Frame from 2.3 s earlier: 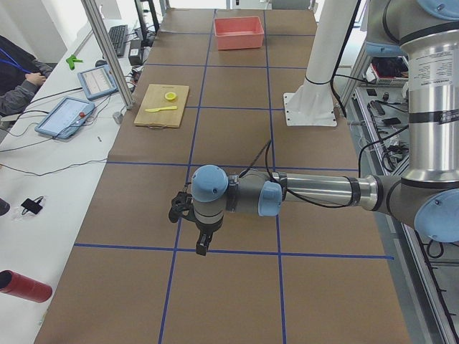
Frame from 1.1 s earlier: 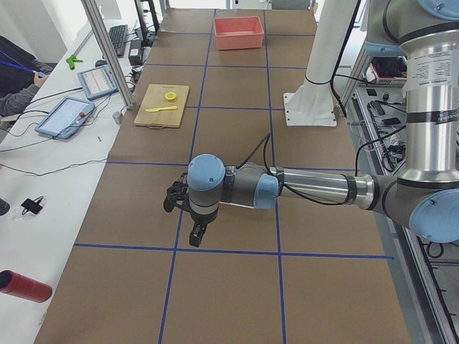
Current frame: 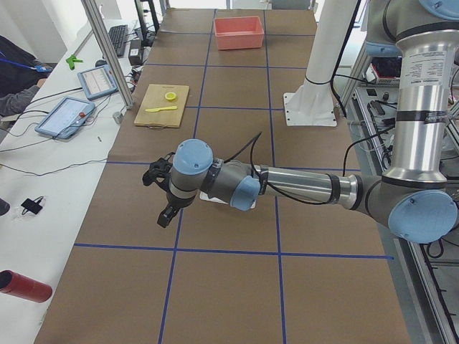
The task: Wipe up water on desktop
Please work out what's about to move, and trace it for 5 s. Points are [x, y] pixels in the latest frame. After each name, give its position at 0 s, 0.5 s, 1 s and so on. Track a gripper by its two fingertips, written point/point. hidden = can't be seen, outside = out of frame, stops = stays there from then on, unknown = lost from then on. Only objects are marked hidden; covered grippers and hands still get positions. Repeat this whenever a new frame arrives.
dark gray cloth: hidden hidden [219, 186] [219, 186] [219, 186] [219, 186] [218, 185] [217, 183] [209, 170] [197, 147] hidden
robot's left gripper: [167, 224]/[184, 203] [174, 212]/[188, 192] [194, 202]/[201, 181] [204, 189]/[210, 170] [208, 183]/[212, 172] [210, 179]/[211, 175] [210, 176]/[210, 176] [210, 174]/[210, 173] [204, 158]/[204, 158] [191, 134]/[191, 134] [186, 113]/[186, 113]
robot's right gripper: [236, 0]/outside [233, 2]/outside [230, 9]/[228, 2] [229, 12]/[228, 5] [229, 12]/[228, 5] [229, 12]/[228, 6] [229, 12]/[228, 5] [228, 12]/[227, 5] [226, 13]/[223, 7] [221, 24]/[215, 20] [219, 44]/[211, 39]

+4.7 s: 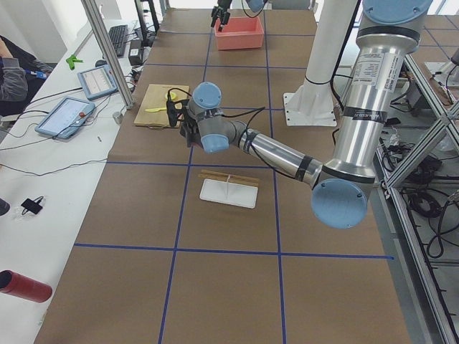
dark gray cloth: [191, 136] hidden hidden hidden hidden hidden hidden hidden hidden hidden [235, 83]
robot's left gripper: [187, 123]/[187, 123] [189, 106]/[189, 106] [207, 87]/[207, 87] [227, 78]/[227, 77] [237, 70]/[237, 69] [238, 68]/[238, 68] [239, 68]/[240, 67] [239, 66]/[240, 66] [239, 66]/[239, 66] [239, 66]/[239, 66] [230, 71]/[234, 60]
robot's right gripper: [219, 33]/[213, 29] [220, 52]/[211, 47] [223, 59]/[212, 53] [228, 63]/[215, 57] [237, 69]/[223, 64] [239, 71]/[227, 67] [239, 73]/[228, 70] [242, 75]/[230, 71] [236, 74]/[234, 73] [234, 72]/[234, 72] [229, 67]/[229, 67]

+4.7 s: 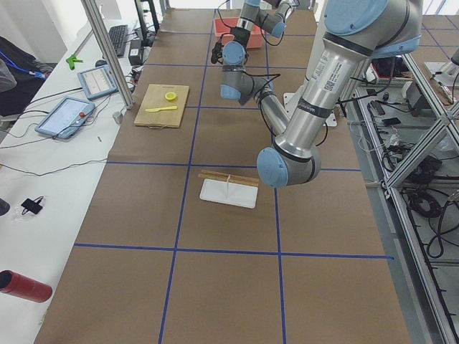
dark gray cloth: [240, 87] [231, 79] [222, 72] [214, 65] [217, 61] [225, 62] [229, 65] [231, 73] [232, 92] [233, 110] [236, 97]
robot's left gripper: [237, 67]/[238, 65] [219, 77]/[225, 60] [193, 96]/[200, 77] [173, 125]/[183, 107] [162, 173]/[175, 154] [169, 231]/[182, 207] [177, 252]/[186, 225] stops
robot's right gripper: [232, 70]/[232, 70] [225, 64]/[225, 64] [218, 55]/[218, 55] [211, 47]/[211, 46] [215, 45]/[215, 44] [226, 42]/[225, 41] [233, 45]/[233, 45] [233, 68]/[233, 68] [235, 96]/[235, 96] [238, 103]/[238, 103] [240, 81]/[240, 81]

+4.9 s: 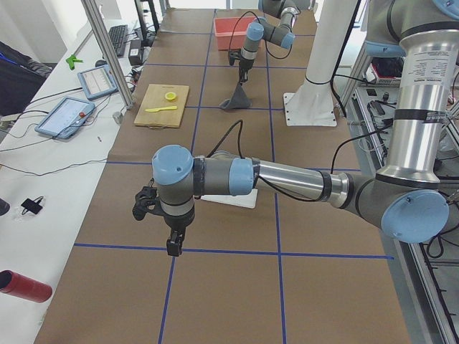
dark gray cloth: [236, 100] [235, 87] [235, 75] [235, 67] [235, 91] [237, 103] [240, 91] [243, 74] [245, 62] [243, 62] [228, 55]
robot's left gripper: [178, 252]/[187, 225] [179, 252]/[187, 225] [193, 252]/[195, 224] stops
robot's right gripper: [240, 87]/[240, 87] [240, 61]/[240, 61] [238, 43]/[238, 42] [235, 57]/[235, 57] [239, 88]/[239, 88] [240, 99]/[240, 98] [246, 81]/[246, 81] [250, 58]/[250, 57] [248, 42]/[248, 41] [242, 45]/[242, 44] [232, 33]/[232, 33]

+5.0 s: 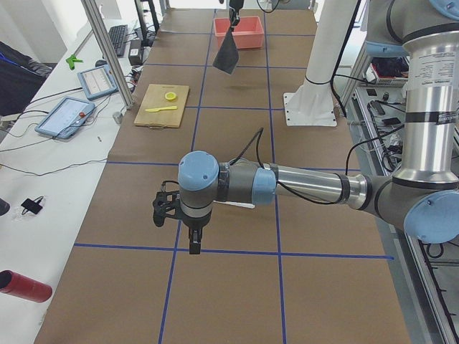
dark gray cloth: [227, 54] [230, 39] [234, 23] [238, 10] [246, 14] [250, 19] [249, 25] [248, 30] stops
robot's left gripper: [194, 249]/[196, 221] [202, 253]/[202, 225] [214, 255]/[214, 228] [214, 253]/[215, 226] [213, 250]/[214, 224] [211, 248]/[213, 222] [211, 248]/[212, 221] [211, 249]/[213, 222] stops
robot's right gripper: [232, 32]/[232, 32] [227, 10]/[227, 9] outside outside outside outside outside outside [245, 4]/outside [243, 6]/outside [241, 6]/outside

